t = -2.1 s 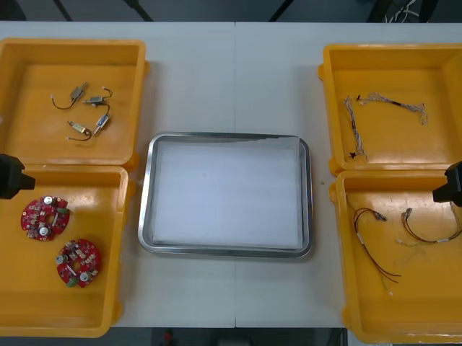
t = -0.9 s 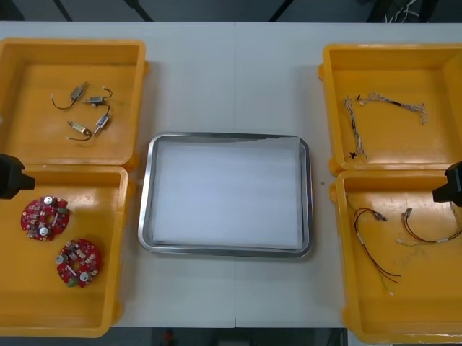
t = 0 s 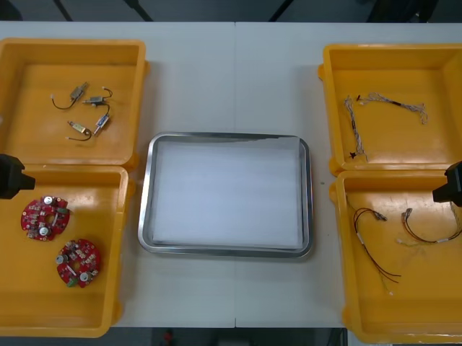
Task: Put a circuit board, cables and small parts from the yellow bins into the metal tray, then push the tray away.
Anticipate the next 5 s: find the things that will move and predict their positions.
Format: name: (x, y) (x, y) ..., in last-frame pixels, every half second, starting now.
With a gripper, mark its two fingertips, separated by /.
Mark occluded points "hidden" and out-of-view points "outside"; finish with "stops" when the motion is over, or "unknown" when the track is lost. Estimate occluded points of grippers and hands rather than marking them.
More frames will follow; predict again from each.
left gripper: (24, 168)/(35, 184) (24, 168)/(35, 184) (24, 168)/(35, 184) (24, 168)/(35, 184) (24, 168)/(35, 184) (24, 168)/(35, 184) (20, 192)/(27, 209) (26, 197)/(33, 213) (32, 201)/(39, 217) (39, 207)/(46, 222) (50, 220)/(55, 233)

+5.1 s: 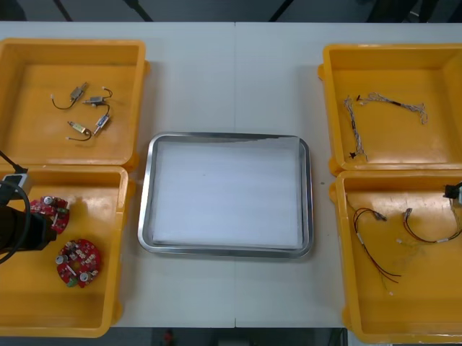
round red circuit board: (45, 218) (45, 218) (45, 218) (45, 218) (46, 217) (47, 217) (44, 216) (40, 216) (29, 216) (21, 190) (30, 178)
red, black and yellow cable: (432, 229) (432, 229) (432, 229) (432, 229) (433, 227) (434, 224) (439, 221) (448, 218) (457, 204) (459, 186) (455, 176)
left gripper: (52, 222)/(56, 236) (53, 216)/(57, 229) (64, 218)/(67, 231) (61, 218)/(64, 231) (59, 219)/(61, 230) (56, 220)/(58, 229) (52, 220)/(53, 228) (45, 219)/(46, 227) (32, 218)/(33, 226) (19, 194)/(21, 202) (31, 183)/(33, 191)
right gripper: outside (459, 235)/(461, 212) (448, 253)/(450, 231) (439, 248)/(440, 229) (441, 243)/(442, 230) (443, 238)/(444, 231) (450, 232)/(450, 227) (459, 224)/(460, 219) outside outside outside

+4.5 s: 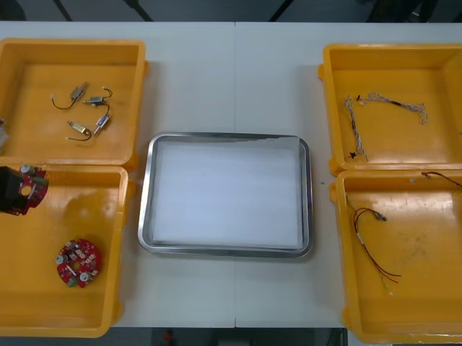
round red circuit board: (21, 190) (30, 178) (51, 169) (91, 173) (120, 180) hidden hidden hidden (182, 218) stops
red, black and yellow cable: (459, 186) (455, 176) (443, 175) (427, 187) (424, 194) (424, 194) (423, 194) (423, 194) (421, 194) (410, 194) (371, 192)
left gripper: (19, 194)/(21, 202) (31, 183)/(33, 191) (54, 176)/(55, 184) (97, 179)/(98, 187) (137, 191)/(138, 199) (163, 205)/(163, 212) (184, 216)/(184, 224) (187, 217)/(187, 228) (179, 207)/(179, 223) (130, 164)/(133, 189) (80, 134)/(85, 165)
right gripper: outside outside (444, 181)/(447, 176) (423, 186)/(426, 181) (416, 189)/(420, 184) (416, 189)/(419, 184) (415, 189)/(419, 184) (415, 189)/(419, 184) (413, 189)/(416, 184) (400, 189)/(404, 184) (363, 191)/(365, 186)

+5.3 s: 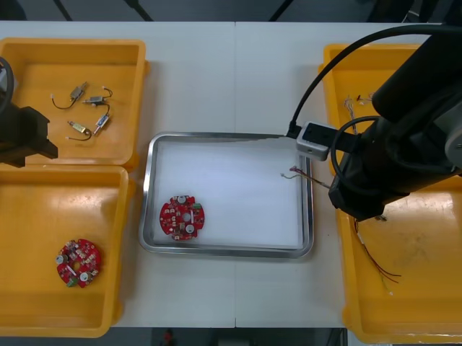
red, black and yellow cable: (337, 190) (286, 195) (269, 213) (261, 213) (255, 214) stops
left gripper: (48, 121)/(56, 154) (28, 103)/(40, 134) (30, 76)/(40, 107) (43, 79)/(33, 100) (54, 79)/(28, 92) (58, 65)/(33, 74) (67, 60)/(44, 67) (80, 83)/(62, 84) (85, 93)/(68, 90) (87, 99)/(71, 92) (84, 100)/(72, 93)
right gripper: (330, 192)/(332, 187) (281, 198)/(282, 193) (266, 221)/(266, 216) (258, 222)/(258, 217) (254, 224)/(254, 216) (261, 222)/(262, 202) (281, 190)/(288, 170) (328, 155)/(333, 132) (362, 132)/(366, 107) (393, 112)/(396, 86) (406, 109)/(412, 87)

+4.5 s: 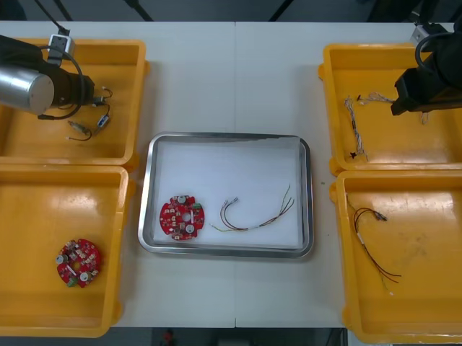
small metal part with black lead: (74, 96) (73, 98) (73, 99) (53, 92) (41, 78) (64, 85) (93, 103) (122, 125) (140, 136) hidden hidden
white twisted cable: (394, 105) (394, 105) (394, 105) (394, 105) (394, 105) (394, 105) (393, 106) (391, 111) (392, 119) (396, 126) (398, 130)
left gripper: (87, 99)/(71, 92) (84, 100)/(72, 93) (81, 101)/(73, 94) (62, 92)/(54, 85) (52, 78)/(44, 71) (74, 84)/(66, 78) (102, 102)/(94, 95) (130, 122)/(122, 117) (155, 140)/(146, 136) (172, 154)/(163, 152) (185, 165)/(177, 163)
right gripper: (393, 112)/(396, 86) (406, 109)/(412, 87) (419, 106)/(428, 88) (409, 105)/(420, 86) (397, 109)/(411, 90) (394, 113)/(408, 98) (395, 115)/(404, 105) (398, 117)/(402, 113) (400, 128)/(405, 122) (407, 139)/(415, 126) (413, 137)/(423, 120)

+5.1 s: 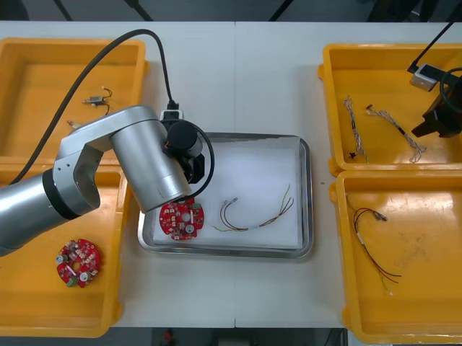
white twisted cable: (398, 130) (398, 130) (398, 130) (398, 130) (398, 130) (395, 126) (394, 115) (392, 100) (355, 96) (298, 120) (269, 151)
left gripper: (187, 166)/(178, 164) (189, 170)/(174, 168) (190, 169)/(170, 170) (181, 146)/(155, 158) (134, 112)/(105, 128) (94, 96)/(69, 116) (76, 91)/(56, 114) (71, 101)/(52, 121) (74, 107)/(53, 125) (84, 114)/(65, 131) (90, 122)/(73, 138)
right gripper: (414, 134)/(424, 116) (403, 134)/(413, 118) (395, 137)/(404, 121) (394, 145)/(403, 128) (395, 142)/(403, 129) (397, 129)/(401, 124) (397, 113)/(401, 108) (397, 98)/(400, 93) (359, 94)/(362, 89) (298, 118)/(300, 113) (266, 148)/(267, 143)

